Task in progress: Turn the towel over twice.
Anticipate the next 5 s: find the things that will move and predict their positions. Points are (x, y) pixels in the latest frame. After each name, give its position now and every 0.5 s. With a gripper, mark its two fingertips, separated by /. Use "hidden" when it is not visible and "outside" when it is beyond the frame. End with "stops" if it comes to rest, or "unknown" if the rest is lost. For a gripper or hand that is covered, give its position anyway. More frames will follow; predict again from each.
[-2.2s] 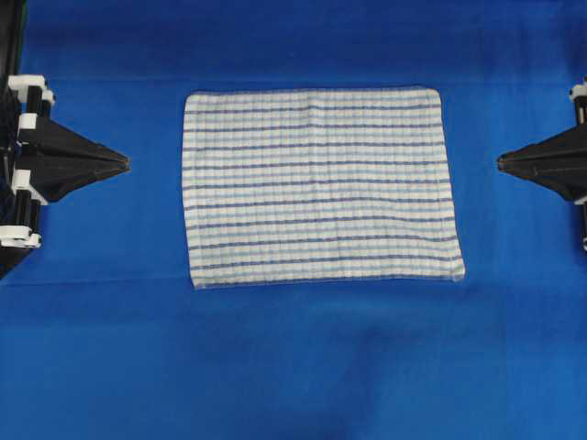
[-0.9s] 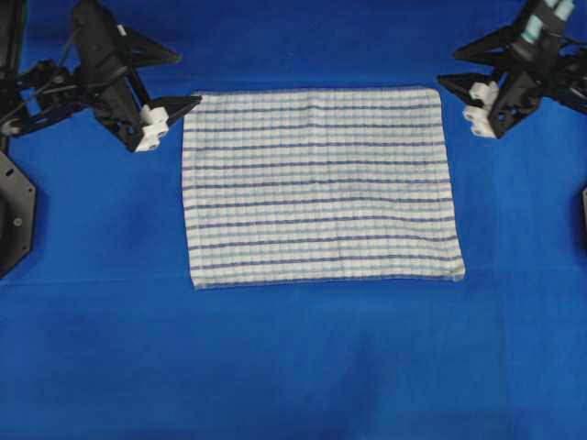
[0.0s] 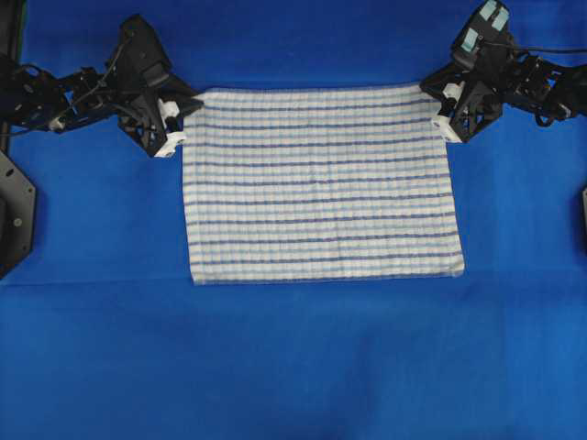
blue-striped white towel: (319, 184) (321, 178) (330, 102) (338, 33) (340, 26) (339, 64) (334, 117) (330, 161) (329, 177) (330, 186) (330, 186)
robot's left gripper: (192, 89)/(198, 100) (211, 71)/(213, 76) outside outside outside (198, 83)/(200, 90) (207, 180)/(207, 186) (211, 235)/(211, 241) (211, 257)/(210, 263) (218, 232)/(208, 290) (217, 164)/(217, 222)
robot's right gripper: (424, 93)/(434, 79) (430, 82)/(440, 68) (455, 2)/outside outside outside (486, 85)/(494, 64) (456, 184)/(460, 165) (448, 251)/(451, 233) (454, 272)/(456, 253) (447, 287)/(452, 236) (451, 216)/(460, 160)

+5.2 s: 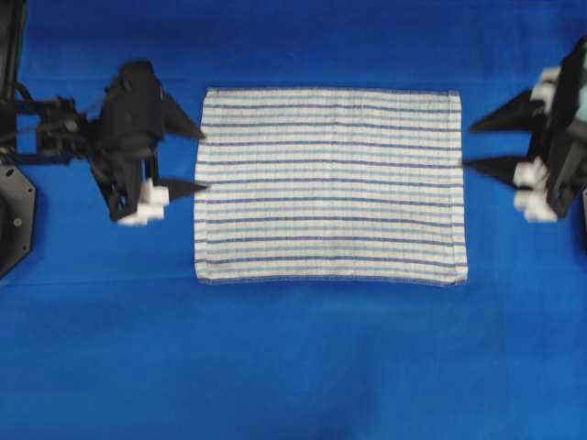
blue-striped white towel: (330, 186) (330, 186) (330, 186) (330, 185) (330, 183) (330, 179) (331, 101) (329, 34) (335, 17) (341, 34) (332, 91)
robot's left gripper: (213, 129)/(217, 188) (206, 92)/(215, 152) (210, 68)/(224, 120) (212, 70)/(227, 117) (211, 96)/(213, 100) (216, 77)/(217, 81) outside outside outside (184, 3)/(186, 10) (188, 120)/(189, 125)
robot's right gripper: (463, 171)/(478, 115) (465, 131)/(488, 78) (456, 110)/(485, 67) (443, 110)/(470, 73) (447, 100)/(456, 87) (445, 84)/(455, 71) outside outside outside outside (473, 125)/(481, 106)

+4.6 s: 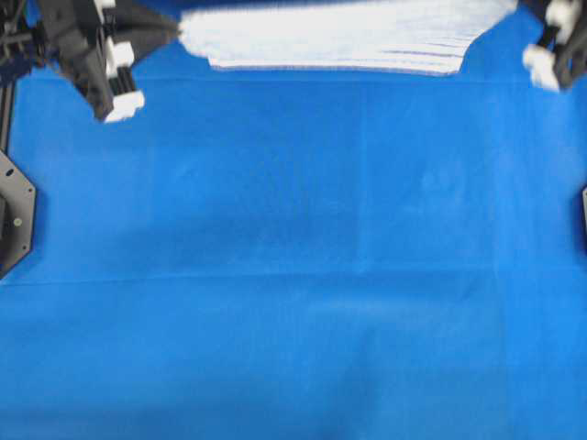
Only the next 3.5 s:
blue-striped white towel: (341, 38) (330, 101) (325, 152) (325, 179) (325, 184) stops
robot's left gripper: (184, 20)/(187, 26) (188, 140)/(189, 146) (192, 231)/(192, 236) (196, 261)/(196, 266) (202, 256)/(199, 276) (205, 240)/(197, 294) (199, 193)/(193, 253) (144, 113)/(144, 182)
robot's right gripper: outside (471, 143)/(480, 125) (461, 234)/(466, 216) (456, 274)/(460, 256) (456, 275)/(461, 256) (448, 288)/(460, 239) (464, 225)/(480, 168) (528, 161)/(548, 95)

